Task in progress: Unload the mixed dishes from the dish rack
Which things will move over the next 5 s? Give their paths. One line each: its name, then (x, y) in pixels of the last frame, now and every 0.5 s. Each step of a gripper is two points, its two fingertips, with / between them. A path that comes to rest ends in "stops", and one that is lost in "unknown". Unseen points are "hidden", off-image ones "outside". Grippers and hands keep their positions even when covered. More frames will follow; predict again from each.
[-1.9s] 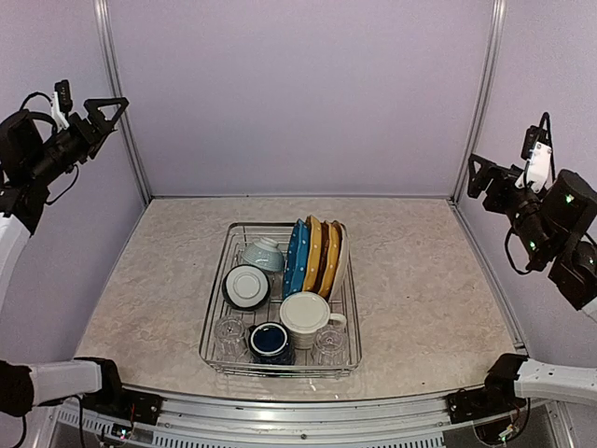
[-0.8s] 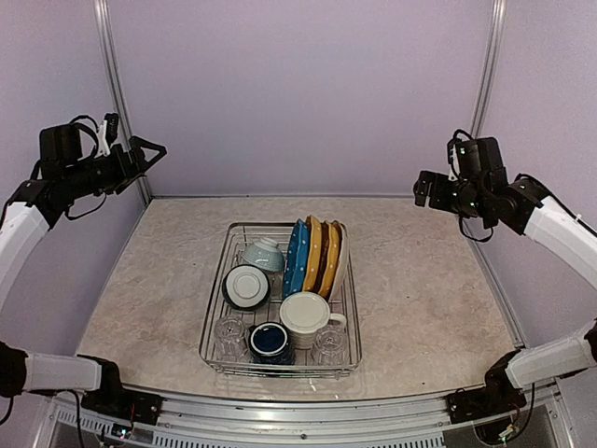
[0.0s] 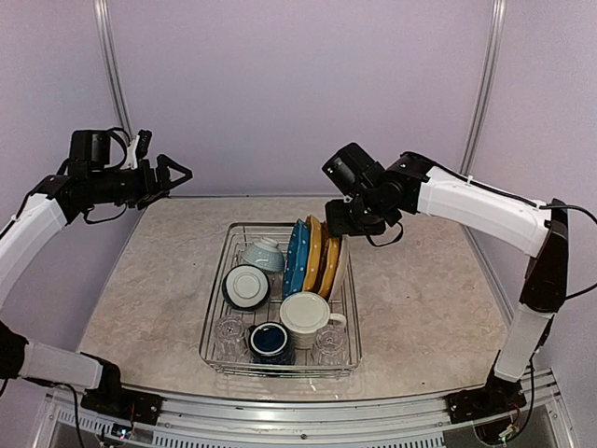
cream floral plate: (338, 261) (338, 261) (338, 261) (337, 261) (339, 260) (349, 244) (382, 222) (409, 220) (403, 256) (399, 264) (399, 267)
robot's left gripper: (169, 190)/(191, 175) (176, 194)/(198, 180) (179, 198)/(202, 185) (180, 201)/(204, 187) (181, 202)/(205, 189) (180, 203)/(204, 190) (180, 203)/(204, 190) (179, 203)/(204, 190) (180, 202)/(204, 190) (181, 196)/(205, 183) (181, 130)/(206, 116)
robot's right gripper: (330, 228)/(357, 227) (342, 238)/(356, 236) (344, 240)/(352, 239) (343, 239)/(345, 239) (342, 238)/(345, 237) (359, 210)/(362, 209) (384, 197)/(387, 197) (435, 201)/(437, 202) (429, 249)/(431, 251) (422, 256)/(423, 257) (422, 263)/(430, 268)

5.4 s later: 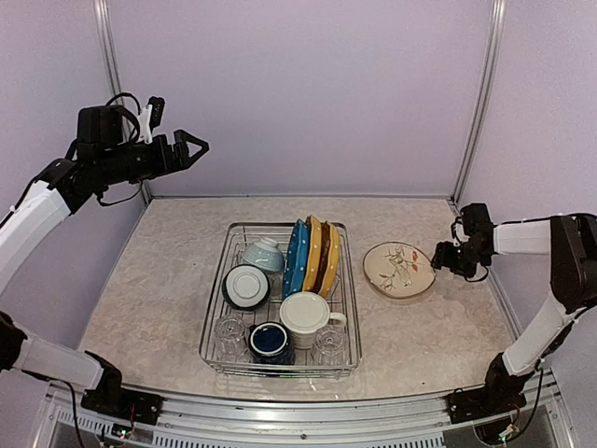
yellow dotted plate: (327, 260) (327, 260) (327, 260) (327, 260) (327, 260) (326, 260) (327, 259) (345, 247) (375, 226) (402, 235) (403, 256)
robot's left gripper: (180, 156)/(207, 147) (176, 148)/(203, 138) (179, 150)/(205, 141) (184, 155)/(210, 145) (186, 155)/(211, 145) (186, 156)/(212, 145) (187, 157)/(212, 146) (190, 160)/(215, 150) (191, 162)/(217, 152) stops
robot's right gripper: (431, 263)/(452, 269) (402, 229)/(427, 233) (356, 220)/(383, 225) (327, 235)/(352, 236) (327, 247)/(343, 246) (329, 246)/(337, 246) (332, 238)/(340, 238) (356, 219)/(364, 218) (395, 203)/(402, 205) (433, 226)/(437, 231) (423, 249)/(427, 254)

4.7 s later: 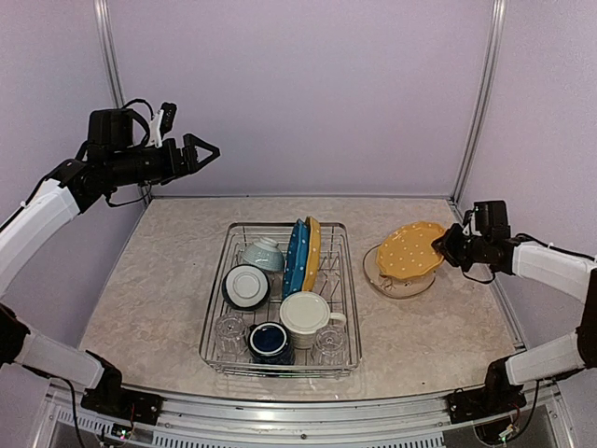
yellow dotted plate: (411, 250) (400, 259) (398, 260) (400, 260) (404, 268) stops
robot's left gripper: (193, 163)/(219, 152) (195, 164)/(219, 153) (195, 164)/(220, 153) (197, 166)/(221, 155) (199, 167)/(223, 156) (199, 168)/(223, 157) (200, 168)/(224, 157) (206, 174)/(230, 162) (208, 188)/(235, 172) (198, 289)/(225, 271) (209, 310)/(235, 295)
robot's right gripper: (433, 243)/(437, 247) (420, 253)/(424, 257) (418, 253)/(422, 257) (421, 253)/(428, 259) (425, 260)/(437, 267) (417, 263)/(433, 268) (421, 257)/(443, 262) (372, 243)/(398, 246) (344, 254)/(365, 256) (341, 270)/(354, 272) (339, 268)/(345, 269)

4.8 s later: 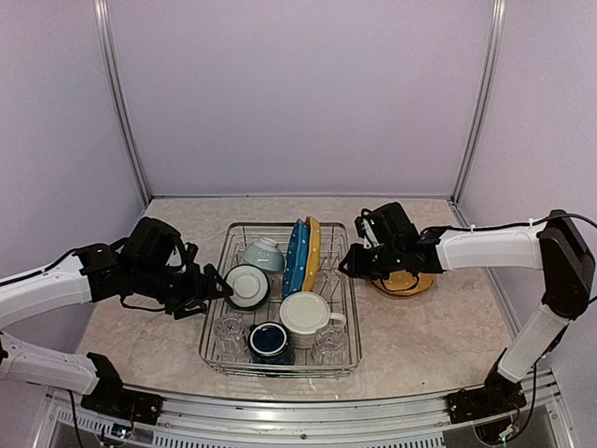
yellow dotted plate: (312, 256) (313, 254) (315, 253) (315, 253) (315, 253) (315, 253) (316, 253) (317, 254) (324, 248) (345, 235) (371, 226)
wire dish rack: (282, 299) (288, 298) (295, 298) stops
large white mug: (308, 319) (313, 317) (319, 316) stops
navy mug: (271, 345) (279, 345) (287, 344) stops
clear glass: (230, 336) (238, 337) (246, 340) stops
clear glass: (329, 347) (338, 343) (345, 339) stops
robot's left gripper: (207, 307)/(232, 292) (215, 315)/(241, 302) (228, 328)/(256, 315) (195, 285)/(226, 266) (169, 159)/(199, 139) (189, 166)/(223, 157) (181, 174)/(214, 166) (181, 174)/(214, 166) (182, 175)/(215, 167) (184, 178)/(218, 170) (186, 180)/(220, 172)
robot's right gripper: (339, 268)/(346, 269) (339, 266)/(346, 267) (340, 258)/(355, 259) (345, 236)/(373, 235) (316, 218)/(344, 215) (313, 229)/(332, 226) (315, 239)/(329, 237) (317, 240)/(325, 240) (319, 235)/(326, 235) (335, 215)/(342, 215) (391, 208)/(398, 209)

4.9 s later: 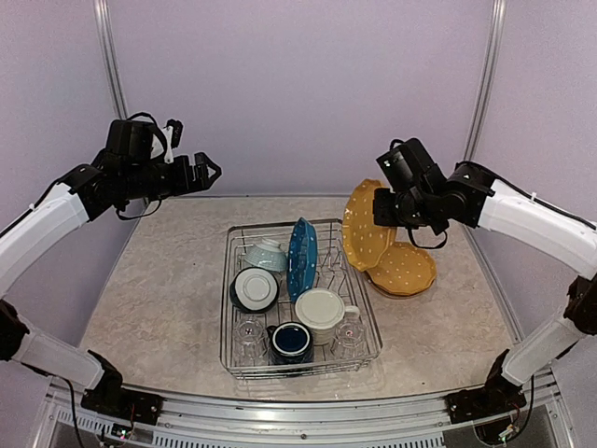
yellow dotted plate: (369, 225) (386, 238) (403, 250) (404, 256) (403, 257) (402, 261) stops
robot's right gripper: (381, 207)/(389, 208) (432, 221)/(437, 225) (429, 243)/(432, 247) (423, 248)/(426, 252) (419, 247)/(424, 251) (424, 247)/(440, 256) (415, 231)/(439, 239) (343, 215)/(370, 225) (296, 226)/(329, 232) (303, 244)/(326, 244) (307, 243)/(320, 243)

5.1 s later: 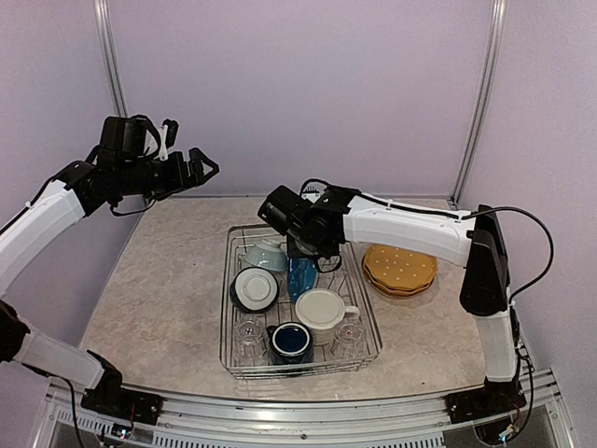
blue dotted plate: (302, 259) (304, 257) (309, 249) (332, 233) (387, 217) (415, 236) (407, 250) (403, 253) (405, 258) stops
robot's left gripper: (186, 181)/(217, 169) (187, 181)/(217, 169) (187, 182)/(218, 170) (189, 184)/(219, 172) (192, 187)/(222, 175) (192, 188)/(222, 176) (193, 188)/(223, 175) (194, 190)/(224, 178) (196, 192)/(226, 179) stops
robot's right gripper: (310, 243)/(317, 243) (310, 241)/(317, 241) (315, 226)/(323, 225) (343, 212)/(351, 212) (413, 202)/(418, 206) (441, 228)/(445, 233) (427, 241)/(431, 245) (421, 242)/(427, 249) (424, 243)/(447, 257) (423, 235)/(453, 243) (351, 259)/(382, 250)

